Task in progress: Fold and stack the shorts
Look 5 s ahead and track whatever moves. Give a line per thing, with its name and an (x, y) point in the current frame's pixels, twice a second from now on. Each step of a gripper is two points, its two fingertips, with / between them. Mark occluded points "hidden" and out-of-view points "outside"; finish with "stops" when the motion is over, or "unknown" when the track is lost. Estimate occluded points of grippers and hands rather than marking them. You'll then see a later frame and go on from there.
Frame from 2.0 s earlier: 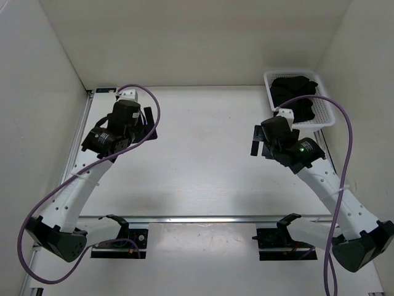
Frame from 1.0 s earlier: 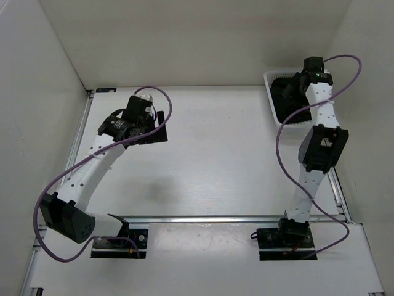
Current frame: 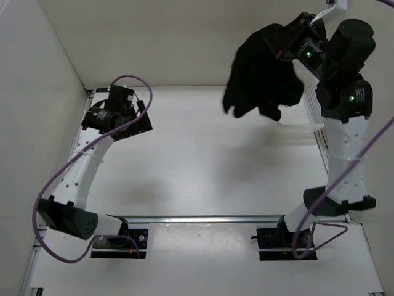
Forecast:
black shorts: (263, 75) (204, 151) (191, 168) (191, 168) (191, 161) (191, 128) (194, 118) (199, 148) (201, 146) (205, 132) (200, 134)
robot's left gripper: (127, 135)/(148, 128) (120, 136)/(140, 127) (161, 165)/(174, 162) (177, 164)/(190, 162) (185, 154)/(185, 154) (169, 97)/(169, 97) (149, 151)/(165, 145) (156, 176)/(171, 169) (169, 175)/(169, 175) (145, 104)/(145, 104) (138, 161)/(138, 161)
robot's right gripper: (263, 32)/(264, 33) (224, 103)/(240, 107) (227, 153)/(242, 155) (222, 150)/(235, 155) (224, 145)/(224, 145) (228, 73)/(228, 73) (241, 132)/(241, 132) (249, 150)/(249, 150) (255, 158)/(255, 158) (261, 101)/(261, 101) (250, 156)/(267, 157)

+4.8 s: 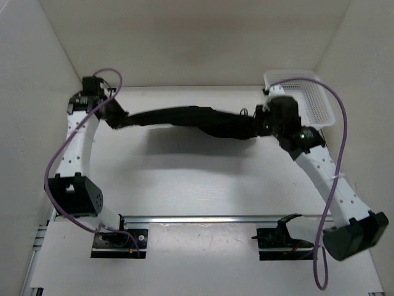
black shorts: (202, 121) (198, 152) (198, 152) (198, 152) (197, 144) (196, 123) (176, 159) (185, 165) (190, 158) stops
robot's left gripper: (134, 123)/(134, 123) (138, 165)/(138, 165) (138, 164)/(138, 164) (138, 164)/(138, 164) (135, 159)/(135, 159) (120, 110)/(120, 110) (67, 117)/(67, 117) (100, 93)/(100, 93) (129, 115)/(142, 107) (140, 148)/(151, 143) (149, 204)/(163, 196)
robot's right gripper: (253, 125)/(258, 124) (244, 161)/(257, 168) (233, 187)/(239, 197) (227, 183)/(231, 191) (234, 168)/(234, 168) (249, 105)/(249, 105) (291, 124)/(291, 124) (268, 122)/(268, 122) (237, 116)/(250, 120) (243, 147)/(253, 150) (241, 158)/(250, 164)

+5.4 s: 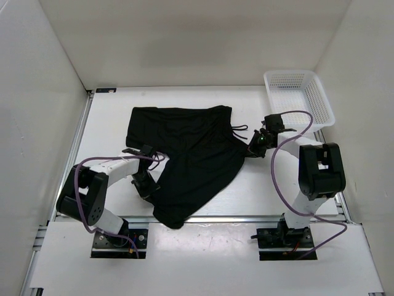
black shorts: (190, 156) (186, 146) (185, 144) (184, 144) (184, 144) (184, 144) (184, 145) (184, 145) (184, 145) (184, 140) (183, 135)
robot's left gripper: (156, 203)/(156, 203) (137, 150)/(139, 149) (137, 180)/(148, 174) (149, 192)/(161, 186) (154, 183)/(156, 182) (150, 179)/(152, 177) (141, 190)/(158, 181) (146, 187)/(155, 182) (150, 184)/(153, 183) (149, 181)/(149, 181) (129, 136)/(129, 136)
robot's right gripper: (243, 155)/(243, 155) (246, 147)/(246, 147) (245, 148)/(245, 148) (245, 148)/(245, 148) (245, 148)/(245, 148) (245, 148)/(245, 148) (245, 150)/(245, 150) (246, 152)/(246, 152) (246, 153)/(246, 153) (246, 153)/(246, 153) (243, 126)/(243, 126)

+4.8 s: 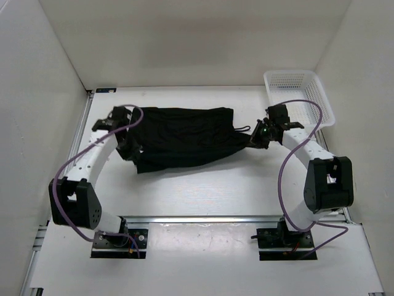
black shorts: (183, 136) (183, 134) (191, 162) (191, 162) (191, 162) (190, 151) (189, 134) (188, 134) (188, 134) (188, 134) (190, 138)
robot's left gripper: (138, 159)/(138, 159) (129, 156)/(129, 156) (132, 180)/(144, 170) (140, 198)/(152, 188) (145, 199)/(157, 191) (146, 174)/(157, 167) (137, 152)/(148, 146) (135, 169)/(148, 159) (147, 164)/(148, 163) (144, 164)/(144, 164) (138, 162)/(138, 162)
robot's right gripper: (245, 145)/(245, 145) (246, 142)/(246, 142) (251, 168)/(262, 174) (249, 172)/(260, 179) (246, 177)/(254, 182) (244, 171)/(244, 171) (244, 153)/(244, 153) (244, 154)/(244, 154) (244, 154)/(245, 155) (242, 152)/(246, 156) (249, 163)/(249, 163)

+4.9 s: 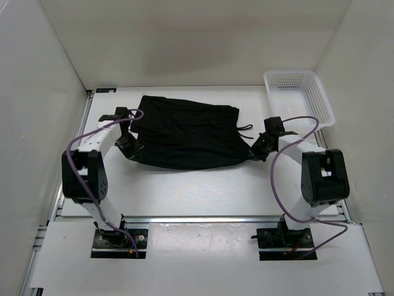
black shorts: (188, 135) (197, 151) (199, 146) (194, 137) (196, 136) (197, 151) (194, 140) (197, 139) (197, 139) (194, 137) (191, 155)
robot's left gripper: (141, 161)/(141, 161) (134, 181)/(134, 181) (134, 139)/(134, 139) (137, 109)/(137, 109) (138, 109)/(138, 109) (129, 150)/(129, 150) (139, 109)/(139, 109) (143, 111)/(157, 102) (135, 123)/(151, 115) (146, 132)/(155, 128) (145, 158)/(145, 158)
robot's right gripper: (246, 157)/(246, 157) (257, 185)/(257, 185) (254, 188)/(254, 188) (257, 160)/(257, 160) (259, 152)/(259, 152) (257, 189)/(257, 189) (255, 162)/(255, 162) (251, 137)/(266, 149) (247, 156)/(261, 166) (238, 158)/(242, 161) (243, 159)/(244, 160)

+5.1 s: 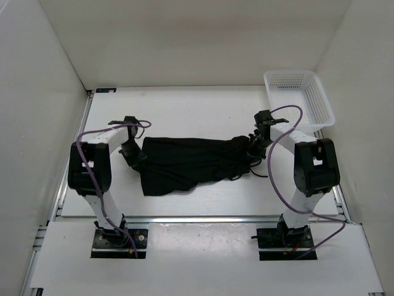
black shorts: (191, 162) (190, 166) (190, 166) (190, 166) (190, 166) (190, 159) (191, 155) (191, 155) (191, 155) (193, 154) (198, 150)
robot's left gripper: (141, 172)/(142, 171) (134, 157)/(142, 152) (143, 161)/(143, 161) (143, 157)/(143, 157) (140, 145)/(140, 145) (141, 125)/(141, 125) (138, 128)/(147, 124) (130, 158)/(139, 154) (131, 161)/(140, 157) (132, 159)/(141, 155) (146, 161)/(146, 161)
robot's right gripper: (245, 162)/(247, 163) (246, 156)/(262, 160) (247, 156)/(264, 160) (239, 144)/(250, 147) (247, 144)/(247, 144) (251, 144)/(251, 144) (242, 139)/(259, 145) (242, 157)/(259, 165) (241, 165)/(252, 177) (246, 154)/(246, 154) (251, 143)/(252, 143)

